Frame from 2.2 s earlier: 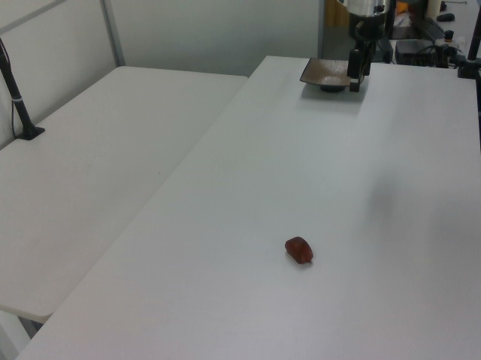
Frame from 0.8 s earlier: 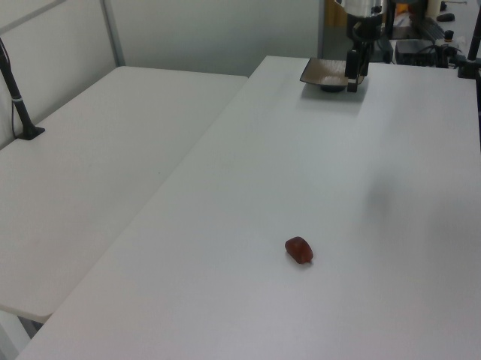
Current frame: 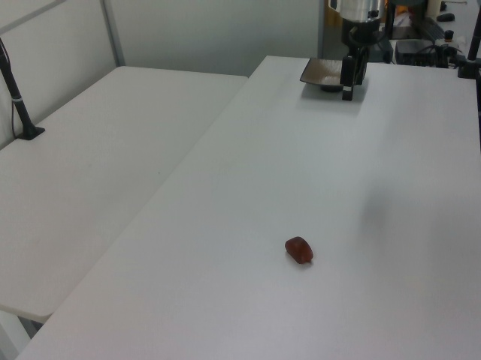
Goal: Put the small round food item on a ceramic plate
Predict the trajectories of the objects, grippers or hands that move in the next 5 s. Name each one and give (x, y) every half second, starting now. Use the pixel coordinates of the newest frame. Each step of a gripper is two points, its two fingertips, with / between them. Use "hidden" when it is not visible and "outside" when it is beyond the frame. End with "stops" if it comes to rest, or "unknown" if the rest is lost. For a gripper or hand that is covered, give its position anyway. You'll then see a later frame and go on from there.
gripper: (357, 86)/(347, 101) (354, 100)/(343, 116) (345, 119)/(331, 134) (331, 138)/(309, 150) (329, 162)/(302, 173) (316, 176)/(285, 184) (314, 205)/(285, 218) (311, 223)/(283, 238) (310, 234)/(283, 250) (307, 245)/(289, 258) (296, 245)/(290, 249)

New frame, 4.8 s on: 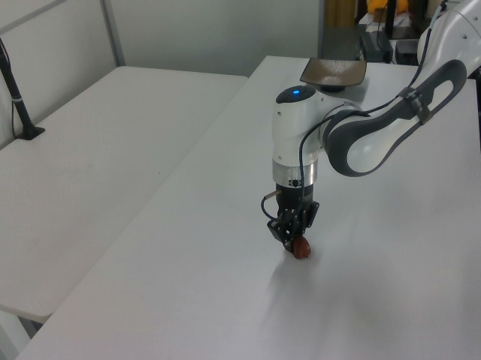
small reddish-brown food item: (301, 247) (305, 236) (314, 191) (316, 134) (328, 99) (335, 75) (335, 63) (336, 62) (337, 66) (332, 75) (342, 73)
gripper: (297, 246)/(290, 251) (299, 238)/(296, 241) (306, 192)/(305, 195) (310, 132)/(310, 135) (323, 101)/(323, 104) (331, 77)/(330, 79) (330, 64)/(329, 66) (329, 59)/(328, 61) (340, 59)/(331, 68) (343, 59)/(329, 72) (342, 60)/(329, 73)

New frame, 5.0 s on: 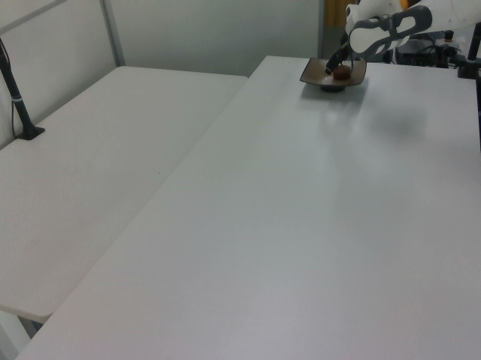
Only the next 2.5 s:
gripper: (342, 60)/(329, 73) (351, 67)/(338, 78) (362, 52)/(348, 60) (366, 50)/(351, 57) (376, 48)/(363, 55) (376, 58)/(367, 67)

